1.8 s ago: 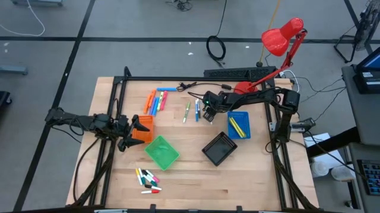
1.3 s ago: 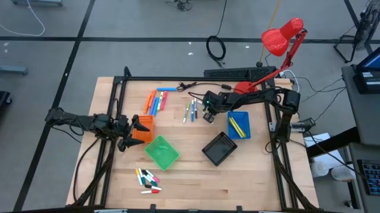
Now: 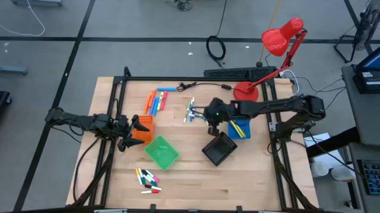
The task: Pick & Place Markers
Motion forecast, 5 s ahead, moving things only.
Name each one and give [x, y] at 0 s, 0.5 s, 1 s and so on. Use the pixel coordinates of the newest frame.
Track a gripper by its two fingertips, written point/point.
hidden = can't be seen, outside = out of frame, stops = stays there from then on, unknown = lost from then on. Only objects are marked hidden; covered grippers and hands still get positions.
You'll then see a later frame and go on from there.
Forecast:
dark blue pen: [207, 119] [209, 135] [218, 151] stops
robot's right gripper: [205, 119]/[205, 118] [212, 137]/[212, 136] [223, 151]/[223, 151] [222, 150]/[222, 147] [209, 134]/[209, 131] [200, 119]/[202, 111] [200, 121]/[203, 114] [202, 124]/[204, 118] [203, 122]/[204, 120] stops

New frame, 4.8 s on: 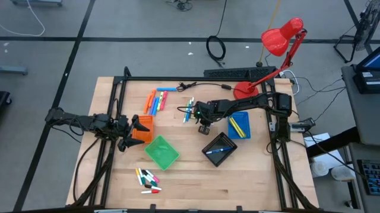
green pen: hidden hidden hidden [202, 126] hidden hidden [218, 152] stops
robot's right gripper: [203, 121]/[203, 121] [202, 120]/[202, 119] [200, 122]/[200, 121] [203, 131]/[204, 130] [209, 140]/[209, 140] [217, 148]/[216, 147] [219, 151]/[219, 151] [219, 152]/[219, 150] [216, 150]/[216, 148] [197, 138]/[197, 136] [205, 121]/[205, 120]

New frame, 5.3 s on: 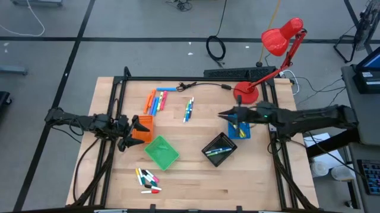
black and white pen: [191, 108] [191, 108] [191, 108] [191, 108] [191, 108] [192, 108] [195, 109] [200, 109] [205, 110] [211, 110] [217, 110]
light blue pen: [189, 111] [189, 111] [189, 111] [189, 111] [189, 111] hidden hidden hidden hidden [197, 113] [202, 113]
robot's left gripper: [150, 132]/[145, 142] [149, 125]/[144, 133] [149, 120]/[145, 130] [154, 110]/[160, 118] [180, 107]/[188, 115] [181, 111]/[188, 118] [180, 110]/[188, 117] [179, 107]/[186, 114] [180, 110]/[187, 117] [182, 116]/[185, 119] [185, 110]/[185, 111]

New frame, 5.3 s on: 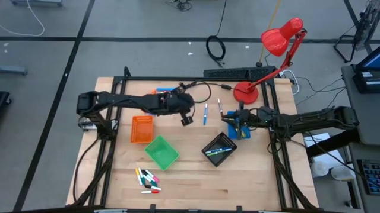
green pen: hidden [209, 113] [209, 113] [209, 112] [209, 113] [214, 128] [221, 146] [223, 152] stops
light blue pen: [205, 114] [211, 115] [216, 115] [221, 114] stops
robot's left gripper: [192, 104]/[193, 105] [207, 114]/[207, 115] [207, 112]/[207, 113] [206, 112]/[206, 113] [207, 111]/[206, 113] [207, 112]/[207, 115] [207, 112]/[207, 115] [207, 109]/[207, 112] [212, 99]/[215, 109] [207, 91]/[209, 102] [194, 92]/[195, 101]
robot's right gripper: [221, 118]/[222, 117] [215, 114]/[217, 110] [205, 115]/[207, 104] [204, 113]/[206, 107] [205, 111]/[206, 111] [208, 125]/[208, 124] [219, 148]/[219, 146] [223, 147]/[219, 142] [222, 136]/[219, 130] [221, 109]/[224, 104] [220, 103]/[224, 99]

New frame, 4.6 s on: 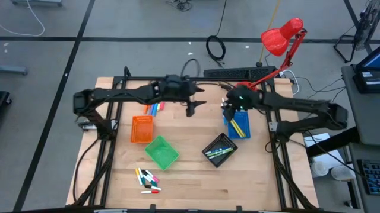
black and white pen: [225, 108] [225, 108] [225, 108] [225, 108] [225, 108] [226, 109] [222, 107] hidden [218, 145] [218, 149] [218, 151]
robot's left gripper: [204, 90]/[206, 101] [192, 91]/[194, 101] [192, 92]/[194, 101] [192, 93]/[194, 102] [192, 93]/[194, 102] [192, 93]/[194, 102] [192, 93]/[194, 102] [192, 93]/[193, 102] [192, 93]/[193, 102] [192, 93]/[193, 103] [202, 101]/[203, 110]
robot's right gripper: [222, 107]/[225, 102] [219, 103]/[223, 100] [222, 105]/[225, 102] [225, 104]/[229, 101] [224, 106]/[228, 103] [224, 106]/[227, 104] [218, 103]/[218, 103] [207, 107]/[207, 107] [213, 142]/[213, 142] [212, 145]/[211, 143] [218, 142]/[215, 138]

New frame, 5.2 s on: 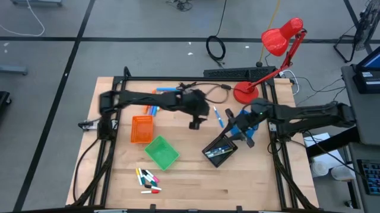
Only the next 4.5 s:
light blue pen: [218, 117] [218, 117] [218, 117] [218, 117] [218, 117] [218, 116] [218, 123] [220, 142] [220, 150] [217, 152]
robot's left gripper: [209, 110]/[207, 118] [220, 112]/[219, 120] [214, 102]/[213, 110] [192, 91]/[192, 101] [179, 88]/[181, 97] stops
robot's right gripper: [223, 140]/[220, 135] [226, 142]/[223, 138] [219, 127]/[218, 123] [219, 114]/[222, 109] [216, 118]/[220, 114] [218, 117]/[219, 116] [208, 112]/[208, 112] [215, 143]/[215, 142] [218, 149]/[217, 147] [218, 150]/[216, 146]

